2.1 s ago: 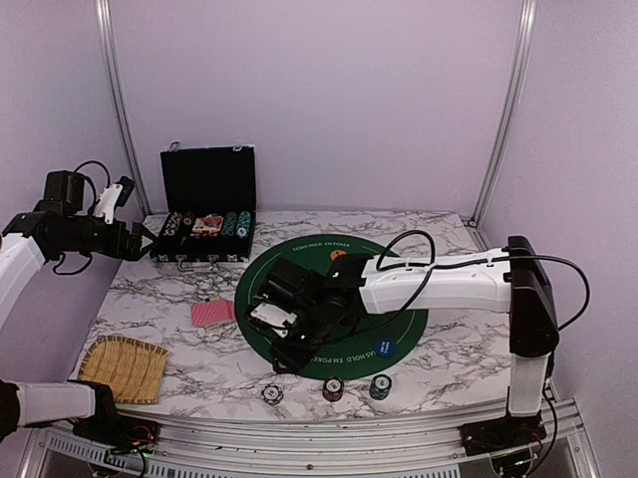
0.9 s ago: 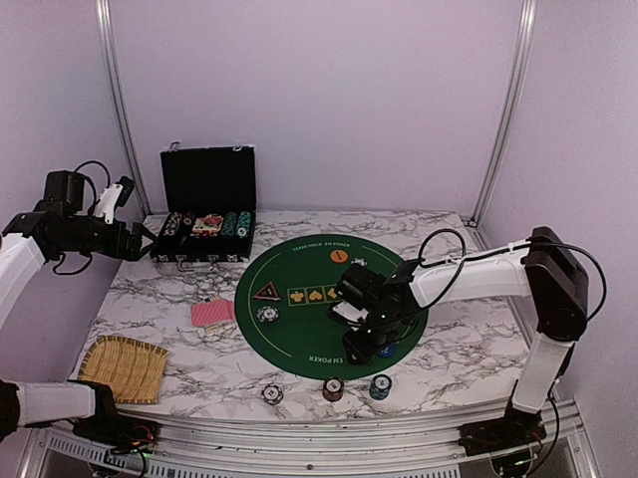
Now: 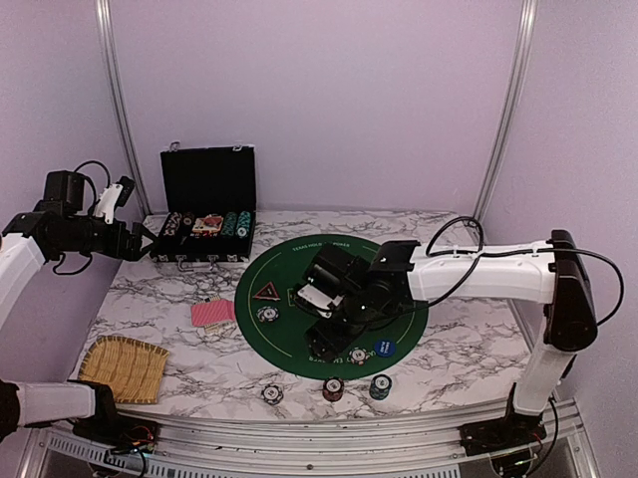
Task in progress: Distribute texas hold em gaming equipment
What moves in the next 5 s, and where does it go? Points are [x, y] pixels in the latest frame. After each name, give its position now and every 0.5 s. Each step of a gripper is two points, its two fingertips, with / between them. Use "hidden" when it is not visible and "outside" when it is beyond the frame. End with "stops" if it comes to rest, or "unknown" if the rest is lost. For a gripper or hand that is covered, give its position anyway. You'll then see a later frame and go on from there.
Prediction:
black and red poker chips: [333, 385] [333, 385] hidden hidden hidden hidden hidden hidden hidden [277, 331] [277, 331]
robot's right gripper: [313, 355]/[339, 331] [317, 390]/[340, 362] [323, 399]/[342, 375] [325, 396]/[339, 379] [324, 390]/[335, 377] [322, 386]/[333, 373] [284, 353]/[296, 342] [272, 336]/[283, 327] [270, 335]/[283, 325] [271, 334]/[289, 320] [306, 371]/[329, 348]

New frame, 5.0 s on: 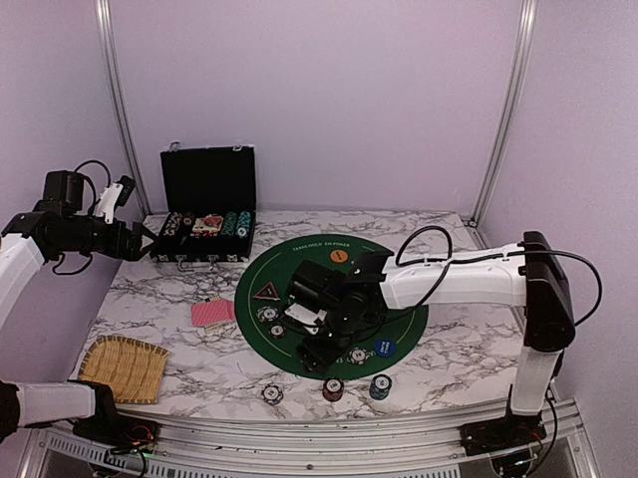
black and red poker chips: [333, 388] hidden hidden hidden hidden hidden hidden hidden [337, 271] hidden hidden
robot's right gripper: [306, 371]/[329, 348] [322, 396]/[343, 374] [323, 393]/[339, 377] [325, 392]/[337, 380] [324, 387]/[336, 376] [322, 337]/[335, 327] [337, 267]/[350, 262] [331, 271]/[344, 267] [331, 272]/[343, 268] [330, 271]/[345, 266] [328, 265]/[346, 258]

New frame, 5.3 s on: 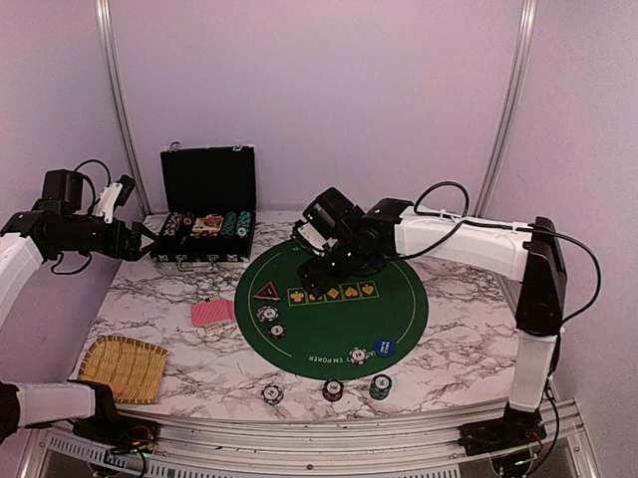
robot's right gripper: [306, 287]/[333, 270] [307, 399]/[335, 370] [312, 400]/[337, 375] [320, 399]/[343, 377] [323, 397]/[341, 380] [326, 395]/[339, 382] [325, 387]/[338, 375] [369, 328]/[383, 321] [396, 327]/[410, 322] [395, 334]/[409, 329] [392, 333]/[414, 325]

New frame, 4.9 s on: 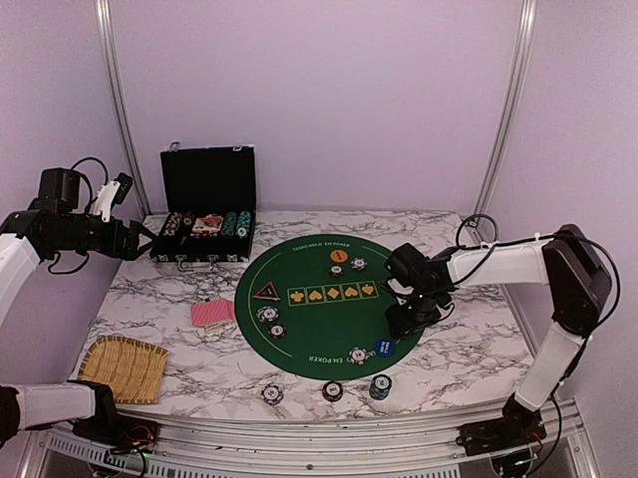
teal poker chips: [381, 383] [381, 383] [381, 383] [381, 383] hidden hidden hidden hidden hidden hidden [381, 263]
robot's right gripper: [392, 334]/[413, 326] [389, 316]/[418, 306] [364, 345]/[401, 323] [363, 344]/[401, 325] [354, 363]/[391, 343] [362, 390]/[393, 369] [364, 392]/[386, 376] [369, 388]/[382, 378] [368, 377]/[383, 367] [374, 290]/[389, 284] [369, 258]/[382, 255]

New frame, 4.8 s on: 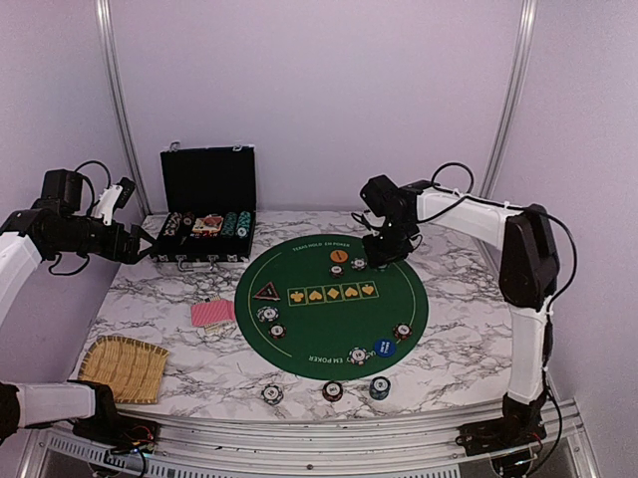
robot's right gripper: [372, 265]/[386, 261] [374, 254]/[386, 252] [373, 259]/[385, 257] [368, 258]/[390, 255] [360, 279]/[391, 267] [363, 385]/[397, 361] [365, 395]/[392, 374] [365, 391]/[389, 373] [369, 392]/[388, 378] [371, 391]/[385, 380] [368, 387]/[382, 376]

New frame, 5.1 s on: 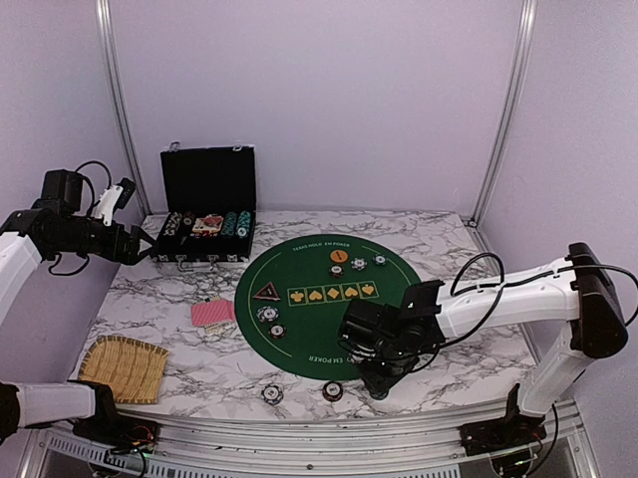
robot's right gripper: [369, 387]/[383, 376] [374, 391]/[388, 381] [369, 391]/[383, 381] [366, 393]/[385, 379] [370, 390]/[385, 379] [370, 390]/[384, 379] [367, 382]/[381, 372] [318, 357]/[332, 347] [276, 352]/[288, 343] [278, 345]/[292, 336] [278, 342]/[301, 326]

